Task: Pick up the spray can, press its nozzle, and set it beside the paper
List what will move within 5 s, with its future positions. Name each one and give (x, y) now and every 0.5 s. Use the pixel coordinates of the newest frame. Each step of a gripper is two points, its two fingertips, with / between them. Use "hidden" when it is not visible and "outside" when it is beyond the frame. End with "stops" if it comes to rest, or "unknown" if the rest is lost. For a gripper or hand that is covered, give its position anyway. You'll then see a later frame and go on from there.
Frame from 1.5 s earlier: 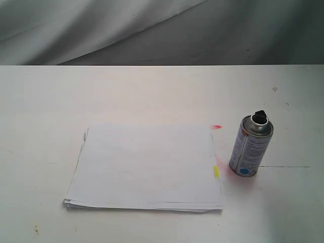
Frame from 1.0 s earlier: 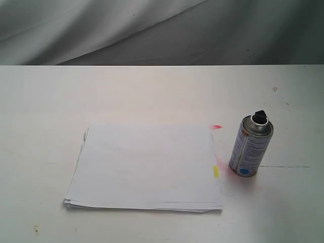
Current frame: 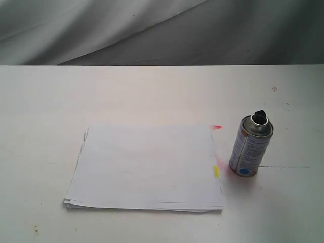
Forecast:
robot's right gripper: outside outside outside outside outside outside (319, 205)/outside (321, 198)/outside (306, 188)/outside (300, 169)/outside (300, 162)/outside

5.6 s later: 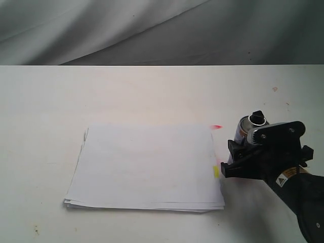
spray can with black nozzle: (249, 146) (250, 131) (242, 115) (235, 104) (218, 96) (203, 96) (199, 100) (186, 113) stops
robot's right gripper: (306, 163)/outside (310, 154)/outside (309, 116)/outside (303, 126)/outside (291, 96)/outside (276, 98)/(309, 79) (269, 113)/(293, 89) (254, 122)/(274, 97) stops

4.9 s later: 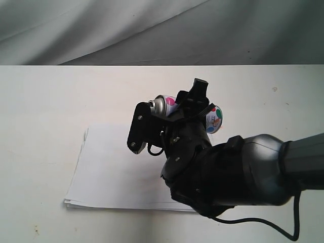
spray can with black nozzle: (186, 113) (186, 113) (186, 113) (191, 108) stops
robot's left gripper: outside outside outside outside (86, 81)/(86, 81) (117, 95)/(117, 95) (127, 100)/(127, 100) (126, 96)/(126, 96) (138, 103)/(138, 103) (142, 104)/(142, 104) (143, 103)/(143, 103)
robot's right gripper: (255, 122)/(275, 97) (255, 122)/(275, 97) (255, 122)/(275, 97) (261, 119)/(282, 94) stops

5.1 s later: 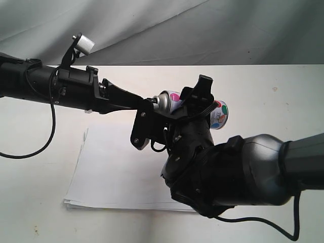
spray can with black nozzle: (191, 108) (202, 111) (201, 112) (201, 112) (199, 114) (188, 113) (200, 99) (219, 76) (270, 82) (274, 90) (253, 120)
robot's left gripper: (143, 103)/(143, 103) (161, 110)/(161, 110) (163, 100)/(163, 100) (162, 100)/(162, 100) (160, 101)/(160, 101) (112, 101)/(112, 101) (114, 98)/(114, 98) (118, 93)/(118, 93) stops
robot's right gripper: (262, 119)/(282, 94) (269, 124)/(291, 99) (268, 124)/(289, 100) (268, 125)/(289, 100) (267, 125)/(287, 101) (256, 122)/(275, 97) (263, 111)/(292, 89) (298, 73)/outside outside outside (316, 141)/outside

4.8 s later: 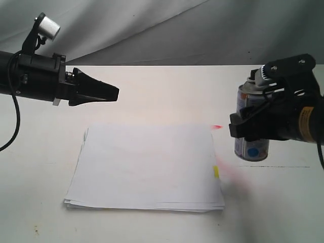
spray can with black nozzle: (254, 118) (252, 124) (254, 117) (259, 104) (257, 108) (251, 126) (250, 134) (249, 142) (249, 146) (249, 149) (250, 152)
robot's right gripper: (323, 130)/outside (316, 142)/outside (318, 139)/outside outside outside (315, 142)/outside (310, 154)/outside (308, 160)/outside (308, 163)/outside (303, 162)/outside (317, 136)/outside

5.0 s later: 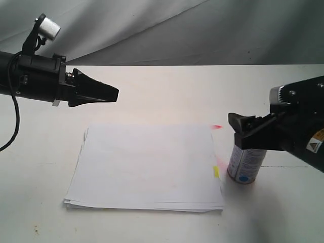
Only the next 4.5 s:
robot's left gripper: (119, 95)/(119, 95) (119, 95)/(119, 95) (121, 88)/(121, 88) (85, 15)/(85, 15) outside (32, 139)/(32, 139) (41, 150)/(41, 150) (41, 150)/(41, 150) (41, 149)/(41, 149) (43, 152)/(43, 152)
robot's right gripper: (319, 134)/outside outside outside stops

